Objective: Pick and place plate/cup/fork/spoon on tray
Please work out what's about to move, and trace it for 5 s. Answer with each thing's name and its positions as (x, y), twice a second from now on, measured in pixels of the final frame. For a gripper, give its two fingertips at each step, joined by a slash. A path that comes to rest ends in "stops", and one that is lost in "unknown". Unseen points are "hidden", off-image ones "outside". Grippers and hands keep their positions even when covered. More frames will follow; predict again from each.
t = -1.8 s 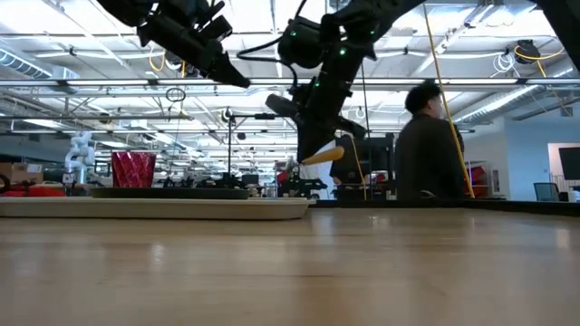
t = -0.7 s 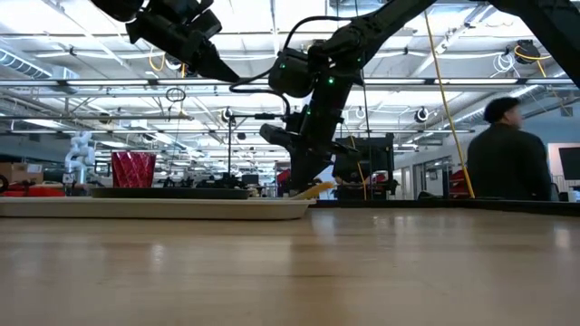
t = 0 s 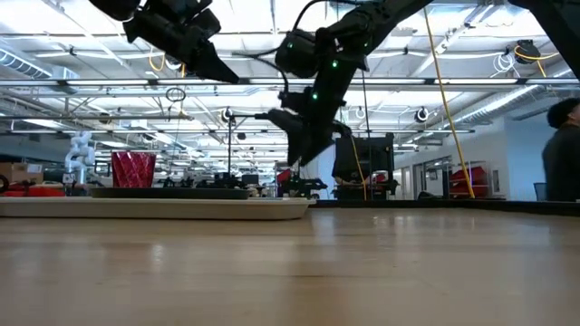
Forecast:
robot's left gripper: (239, 81)/(238, 79) (242, 80)/(241, 78) (247, 74)/(246, 71) (248, 76)/(248, 74) (243, 73)/(243, 71) (248, 43)/(247, 40) (241, 38)/(240, 35) (238, 47)/(237, 44) (238, 46)/(237, 44) (238, 47)/(237, 44) (237, 53)/(236, 50)
robot's right gripper: (291, 164)/(302, 163) (266, 160)/(272, 159) (274, 135)/(277, 133) (284, 166)/(287, 164) (280, 183)/(283, 179) (282, 182)/(285, 180) (284, 174)/(287, 173) (280, 184)/(283, 183) (289, 190)/(291, 189) (301, 196)/(302, 195) (284, 120)/(284, 125)

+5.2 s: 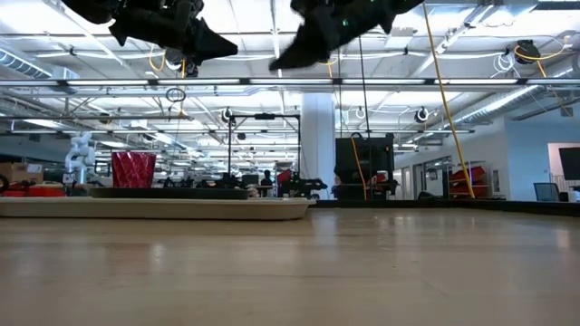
robot's left gripper: (237, 51)/(237, 49) (239, 49)/(239, 46) (234, 57)/(234, 55) (229, 65)/(229, 63) stops
robot's right gripper: (268, 67)/(268, 69) (283, 102)/(288, 102) (283, 162)/(284, 160) (287, 175)/(288, 174) (291, 185)/(292, 181) (287, 184)/(289, 180) (297, 196)/(298, 190) (289, 193)/(291, 187) (290, 197)/(292, 191) stops

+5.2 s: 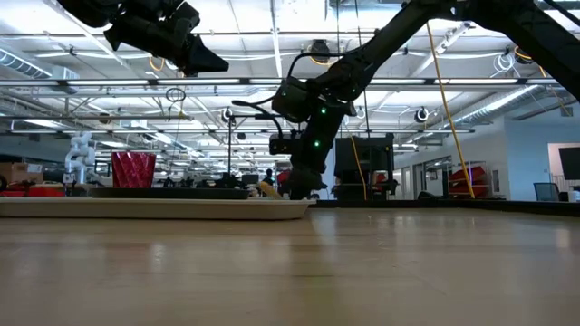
robot's left gripper: (228, 68)/(229, 66) (228, 68)/(229, 66) (228, 68)/(229, 66) (229, 68)/(229, 66) (239, 56)/(239, 52) (247, 46)/(247, 42) (249, 46)/(248, 42) (253, 40)/(253, 37) (253, 22)/(254, 18) (253, 26)/(254, 23) (253, 29)/(254, 25)
robot's right gripper: (294, 202)/(295, 194) (293, 197)/(294, 190) (289, 192)/(289, 184) (293, 162)/(295, 156) (310, 160)/(308, 161) (347, 190)/(342, 189) (275, 158)/(276, 158) (277, 161)/(278, 161) (284, 173)/(284, 173) (276, 176)/(277, 175) (287, 203)/(289, 200)

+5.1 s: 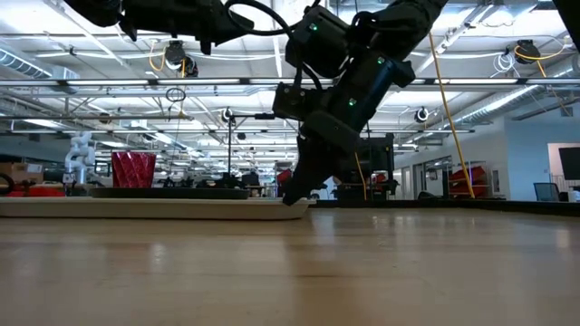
beige tray: (152, 208) (156, 208) (178, 209) (215, 210) (236, 211) (282, 209) (299, 211) (304, 213) (304, 213) (274, 214) (274, 214)
dark round plate: (169, 195) (172, 195) (196, 195) (227, 196) (245, 196) (281, 194) (294, 195) (298, 197) (298, 197) (273, 196) (274, 196)
red textured cup: (133, 176) (135, 176) (152, 176) (179, 176) (187, 176) (216, 175) (227, 175) (230, 176) (229, 176) (195, 174) (192, 173)
robot's right gripper: (288, 204)/(289, 201) (307, 219)/(307, 215) (341, 221)/(337, 217) (393, 234)/(384, 228) (421, 223)/(409, 217) (468, 213)/(453, 209) (489, 214)/(474, 211) (491, 213)/(479, 211) (495, 213)/(485, 211) (491, 211)/(483, 209) (505, 212)/(497, 210)

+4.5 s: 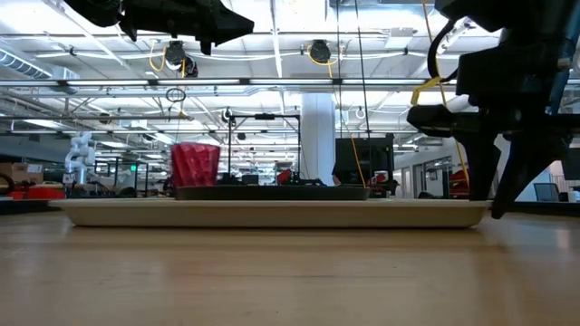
beige tray: (274, 214) (274, 214) (287, 216) (298, 217) (303, 217) stops
dark round plate: (273, 196) (274, 196) (283, 196) (291, 197) stops
robot's left gripper: (253, 28)/(254, 24) (253, 28)/(254, 24) (254, 28)/(255, 23) (254, 27)/(255, 22) (256, 26)/(256, 21) (259, 19)/(258, 13) (260, 15)/(259, 9) (260, 16)/(260, 10) (261, 13)/(260, 7) (262, 4)/outside (262, 10)/(262, 5)
robot's right gripper: (491, 211)/(483, 209) (505, 212)/(497, 210) (543, 213)/(533, 211) (567, 214)/(557, 212) (574, 213)/(562, 211) outside/(573, 211) outside/(563, 207) outside/(548, 187) (502, 128)/(482, 125) (494, 124)/(481, 123) (491, 93)/(478, 96)

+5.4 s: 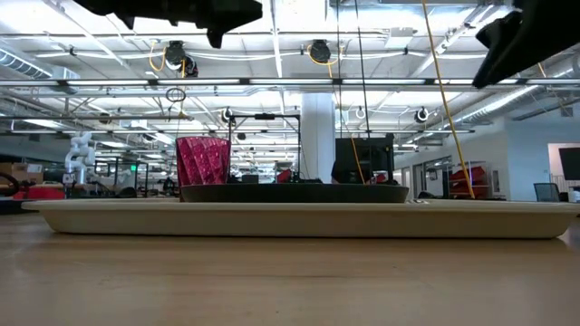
robot's left gripper: (262, 13)/(261, 7) (251, 18)/(250, 12) (187, 25)/(184, 17) (175, 70)/(173, 64) (168, 78)/(168, 73) (155, 86)/(153, 81) (145, 90)/(143, 85) (146, 92)/(143, 87) (147, 102)/(145, 98) (148, 100)/(146, 96) (147, 81)/(144, 77)
robot's right gripper: (485, 77)/(474, 80) (480, 55)/(469, 62) (447, 68)/(438, 74) (431, 101)/(426, 108) (433, 95)/(425, 103) (441, 79)/(432, 87) (470, 82)/(460, 90) (456, 86)/(450, 91) (456, 90)/(451, 94) (456, 92)/(450, 97) (454, 84)/(449, 89)

